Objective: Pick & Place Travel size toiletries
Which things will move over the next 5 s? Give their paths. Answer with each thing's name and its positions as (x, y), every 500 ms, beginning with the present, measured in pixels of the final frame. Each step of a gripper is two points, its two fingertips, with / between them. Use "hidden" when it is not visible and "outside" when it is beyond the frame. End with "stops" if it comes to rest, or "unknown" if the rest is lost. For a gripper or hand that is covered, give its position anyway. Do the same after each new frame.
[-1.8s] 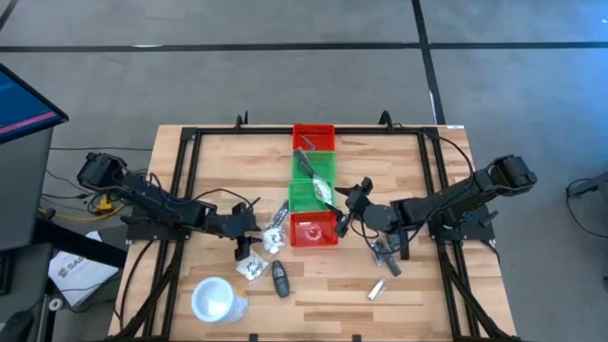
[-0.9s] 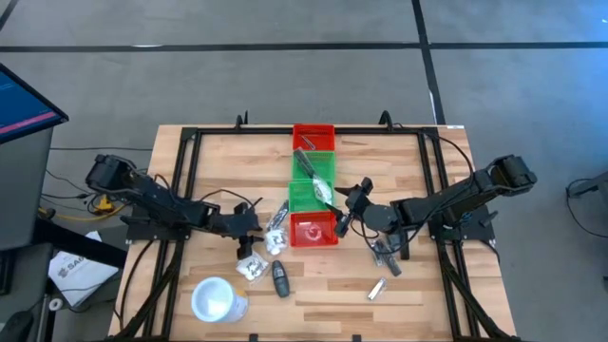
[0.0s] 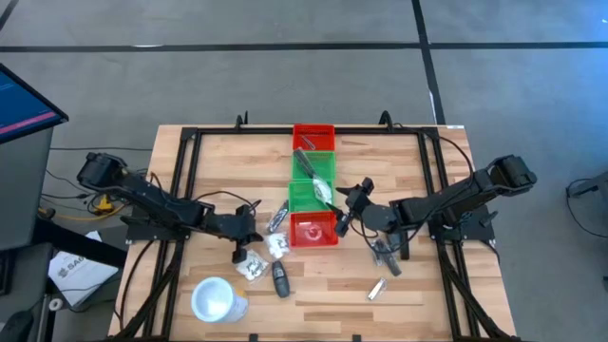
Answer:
small white plastic packet: (276, 244) (270, 237) (270, 222) (283, 204) (300, 192) (311, 195) (316, 199) stops
robot's left gripper: (263, 239)/(263, 239) (260, 235)/(260, 235) (263, 215)/(263, 215) (275, 193)/(275, 193) (295, 184)/(295, 184) (308, 189)/(308, 189) (317, 194)/(317, 194) (317, 184)/(318, 188) (313, 187)/(315, 196) (298, 207)/(299, 215) (297, 222)/(297, 230)
robot's right gripper: (326, 202)/(335, 189) (326, 203)/(334, 190) (324, 202)/(333, 189) (323, 202)/(332, 189) (324, 202)/(332, 189) (324, 202)/(332, 189) (324, 203)/(332, 189) (324, 203)/(333, 189) (332, 207)/(340, 195) (359, 219)/(368, 211) (388, 239)/(396, 234)

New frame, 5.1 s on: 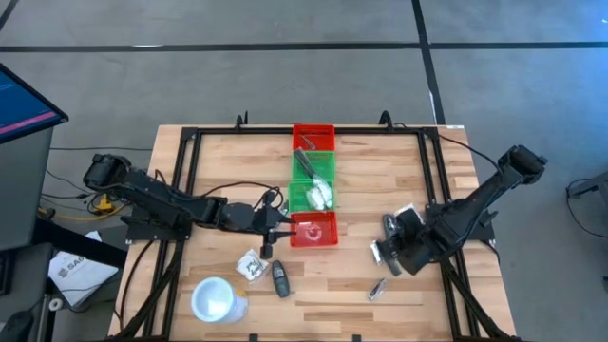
black comb: hidden (403, 240) (403, 240) (403, 240) (403, 240) (404, 238) (402, 233) (390, 225) (359, 218) (327, 211) (313, 206)
robot's left gripper: (297, 223)/(297, 232) (297, 225)/(297, 234) (297, 226)/(296, 235) (297, 226)/(296, 235) (297, 226)/(296, 235) (297, 226)/(296, 235) (297, 226)/(296, 235) (297, 226)/(297, 235) (300, 224)/(300, 233) (303, 218)/(303, 227) (307, 204)/(306, 213)
robot's right gripper: (392, 240)/(401, 236) (403, 248)/(414, 244) (403, 251)/(414, 247) (403, 255)/(413, 252) (403, 252)/(410, 250) (406, 253)/(406, 253) (410, 246)/(410, 246) (396, 237)/(396, 236) (360, 227)/(360, 227) (328, 220)/(328, 220) (319, 218)/(319, 218)

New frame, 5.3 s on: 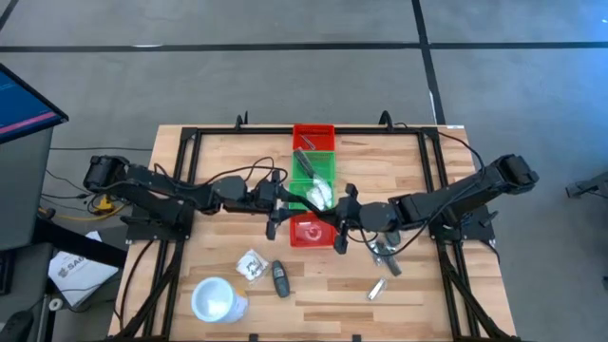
black comb: (307, 203) (300, 203) (298, 202) (299, 194) (300, 175) (305, 168) (311, 170) stops
robot's left gripper: (307, 201)/(307, 210) (307, 202)/(307, 205) (307, 202)/(307, 202) (306, 193)/(306, 193) (304, 166)/(304, 166) (310, 155)/(310, 156) (313, 153)/(313, 153) (312, 153)/(316, 158) (311, 173)/(314, 181) (292, 198)/(295, 206) (276, 217)/(279, 224)
robot's right gripper: (316, 216)/(316, 216) (309, 213)/(309, 213) (309, 213)/(310, 211) (318, 207)/(320, 201) (324, 204)/(327, 198) (324, 210)/(327, 203) stops

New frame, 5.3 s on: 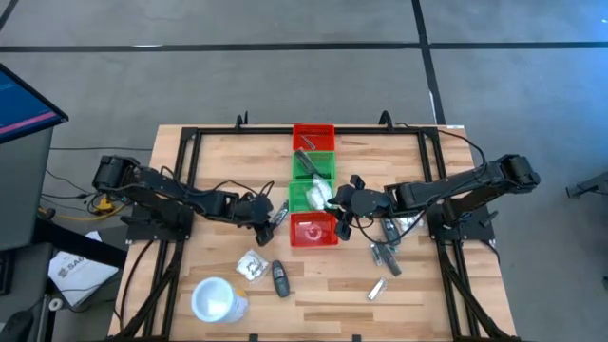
slim gray wrapped toiletry: (278, 217) (278, 217) (279, 216) (279, 215) (279, 214) (277, 210) (274, 206) (272, 201) (273, 189) (283, 176) (295, 170)
robot's left gripper: (270, 218)/(274, 225) (270, 223)/(274, 230) (270, 221)/(276, 232) (272, 220)/(278, 230) (268, 221)/(272, 228) (270, 223)/(270, 223) (265, 216)/(265, 216) (262, 210)/(262, 210) (263, 197)/(263, 197) (273, 180)/(273, 180) (285, 175)/(285, 175)

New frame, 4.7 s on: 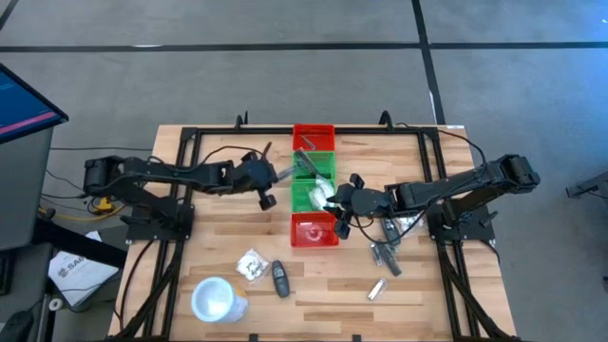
slim gray wrapped toiletry: (288, 172) (300, 168) (310, 164) (310, 164) (310, 170) stops
robot's left gripper: (277, 178)/(277, 178) (289, 171)/(289, 171) (298, 169)/(298, 169) (299, 167)/(299, 167) (300, 165)/(301, 169) (294, 186)/(296, 194) (292, 216)/(292, 225) (292, 223)/(292, 232) stops
robot's right gripper: (323, 208)/(326, 201) (323, 207)/(325, 201) (322, 206)/(325, 200) (322, 206)/(325, 200) (322, 206)/(325, 200) (339, 219)/(342, 213) (372, 235)/(377, 230) (386, 237)/(395, 231) (388, 238)/(401, 230) (384, 238)/(397, 232) (386, 235)/(396, 230)

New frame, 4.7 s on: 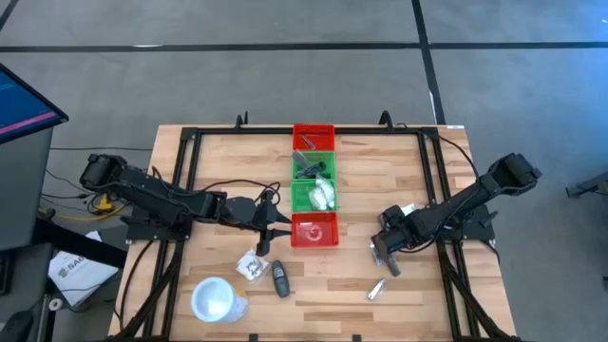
dark gray deodorant bottle: (389, 230) (386, 228) (375, 222) (355, 212) (335, 215) (323, 224) (316, 225) (317, 230) (318, 233) (319, 238) (319, 238)
robot's right gripper: (384, 237)/(397, 231) (385, 235)/(395, 230) (377, 230)/(386, 224) (354, 222)/(362, 214) (332, 228)/(338, 218) (322, 233)/(328, 223) (315, 234)/(320, 223) (312, 234)/(317, 223) (309, 233)/(316, 219) (325, 234)/(333, 221) (359, 258)/(366, 249)

